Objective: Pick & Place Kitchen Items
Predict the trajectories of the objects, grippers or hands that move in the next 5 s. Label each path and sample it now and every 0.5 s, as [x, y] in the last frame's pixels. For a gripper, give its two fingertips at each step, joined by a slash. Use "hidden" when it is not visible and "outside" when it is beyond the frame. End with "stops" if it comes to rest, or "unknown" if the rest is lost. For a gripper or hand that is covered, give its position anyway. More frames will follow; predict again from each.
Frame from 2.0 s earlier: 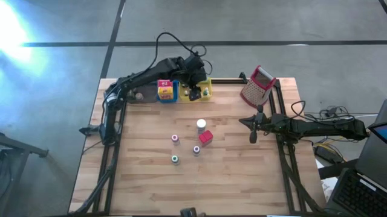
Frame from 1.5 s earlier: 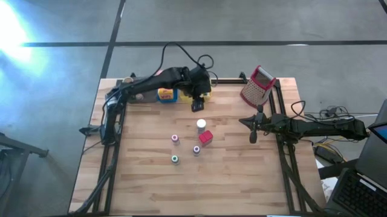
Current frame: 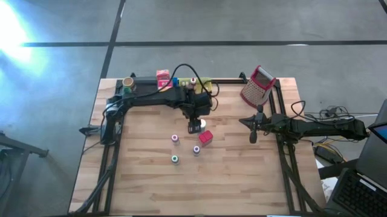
small bottle with purple cap: [197, 151] [197, 151] [197, 151] [197, 151] [197, 151] [197, 151] [197, 151] [197, 151] [196, 150] [192, 136] [194, 92]
robot's left gripper: [197, 114]/[198, 123] [194, 121]/[194, 130] [192, 135]/[191, 144] [195, 137]/[194, 147] [196, 143]/[195, 152] [198, 145]/[197, 154] [198, 144]/[197, 153] [198, 145]/[197, 150] [198, 145]/[197, 150] [192, 132]/[192, 138] [191, 86]/[194, 91]

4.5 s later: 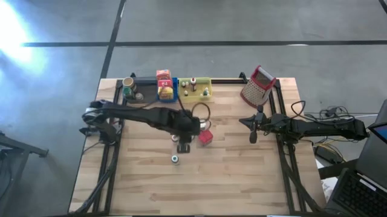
small bottle with purple cap: [192, 136] [194, 92] [201, 81] hidden hidden hidden hidden hidden [188, 85] stops
robot's left gripper: [192, 132]/[192, 138] [191, 86]/[194, 91] [196, 73]/[199, 77] [197, 71]/[200, 75] [196, 71]/[198, 75] [198, 75]/[200, 78] [189, 81]/[190, 85] [187, 80]/[189, 84] stops

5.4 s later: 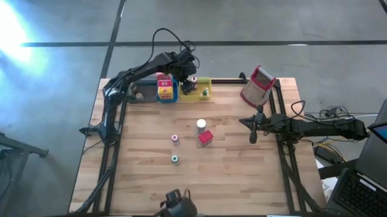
robot's left gripper: [185, 78]/[189, 86] [196, 94]/[197, 103] [199, 111]/[199, 121] [202, 125]/[205, 134] [204, 131]/[210, 139] [204, 131]/[209, 139] [204, 132]/[209, 141] [203, 131]/[209, 142] stops

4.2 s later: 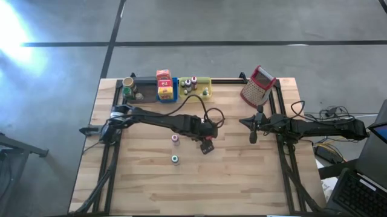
red spice tin: [206, 139] [206, 139] [206, 139] [207, 137] [208, 133] [190, 98] [160, 73] [148, 76] [141, 85] [140, 90] [140, 91]
robot's left gripper: [203, 131]/[209, 142] [205, 128]/[211, 139] [204, 130]/[210, 140] [205, 133]/[209, 141] [209, 132]/[212, 140] [191, 92]/[197, 101] [153, 66]/[162, 70] [139, 66]/[148, 67] [138, 77]/[146, 78] [137, 84]/[145, 85] [136, 86]/[144, 86]

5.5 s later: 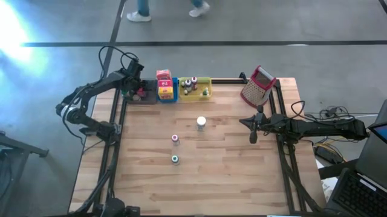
robot's left gripper: [137, 86]/[145, 87] [136, 86]/[145, 87] [141, 86]/[149, 86] [140, 78]/[149, 78] [158, 67]/[167, 71] [182, 79]/[188, 88] [188, 97]/[192, 107] [182, 113]/[183, 125] [175, 117]/[177, 128] [172, 123]/[174, 133] [172, 128]/[174, 138]

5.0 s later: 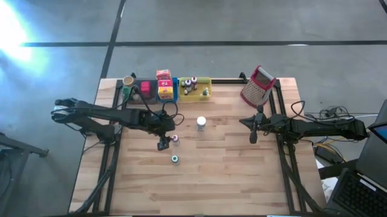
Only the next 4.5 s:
small bottle with pink cap: [175, 140] [175, 140] [175, 140] [175, 140] [175, 140] [175, 141] [175, 142] [179, 139] [190, 115] [195, 92]
robot's left gripper: [172, 128]/[174, 138] [175, 130]/[176, 141] [177, 133]/[177, 143] [178, 133]/[179, 144] [177, 133]/[177, 144] [177, 136]/[177, 142] [177, 136]/[177, 142] [178, 136]/[178, 141] [191, 110]/[192, 116] [194, 86]/[197, 90]

